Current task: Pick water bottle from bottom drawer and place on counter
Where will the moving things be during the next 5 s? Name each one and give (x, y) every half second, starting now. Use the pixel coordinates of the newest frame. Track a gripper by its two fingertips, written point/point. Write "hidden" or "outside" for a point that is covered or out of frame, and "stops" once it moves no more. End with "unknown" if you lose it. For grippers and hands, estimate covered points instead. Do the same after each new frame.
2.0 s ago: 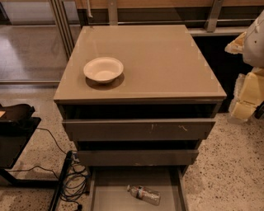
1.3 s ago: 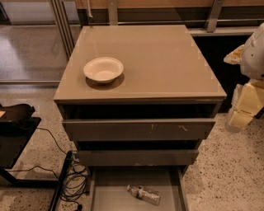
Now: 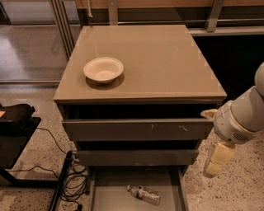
robot gripper: (201, 114)/(208, 176) (191, 135)/(195, 192) (185, 148)/(185, 199) (180, 155)/(178, 202) (176, 158)/(175, 205) (172, 164)/(171, 207) (167, 176)/(166, 209) (163, 180)/(162, 209) (161, 181)/(160, 209) (158, 182)/(154, 209) (155, 183)/(149, 209)

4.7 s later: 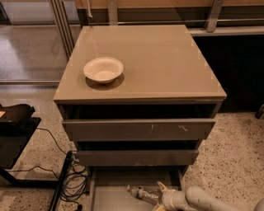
clear plastic water bottle: (144, 195) (143, 195) (142, 194) (140, 193) (140, 194) (143, 193) (149, 187) (156, 181) (163, 178) (176, 177) (187, 169)
robot gripper: (158, 182)/(152, 209) (154, 183)/(148, 209) (150, 187)/(144, 209) (148, 190)/(142, 207) (148, 190)/(143, 205) (150, 189)/(146, 204) (156, 183)/(154, 197) (163, 176)/(163, 191) (171, 173)/(172, 189) (183, 170)/(185, 189) (194, 162)/(196, 184)

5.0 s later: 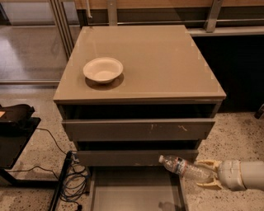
clear plastic water bottle: (187, 169) (188, 162) (190, 154) (193, 144) (199, 123) (200, 107) (194, 95) (184, 82) (170, 68) (159, 60) (158, 62)
robot gripper: (194, 162)/(196, 184) (196, 154)/(197, 176) (198, 146)/(199, 169) (201, 135)/(204, 160) (207, 113)/(211, 141) (211, 95)/(210, 123) (207, 83)/(205, 109) (196, 70)/(194, 95) (182, 58)/(180, 80) (172, 54)/(168, 71) (171, 55)/(165, 72)

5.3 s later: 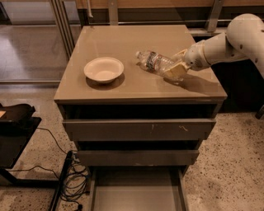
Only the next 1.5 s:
robot gripper: (172, 57)/(164, 74) (172, 57)/(164, 74) (173, 55)/(163, 79) (175, 54)/(163, 84)

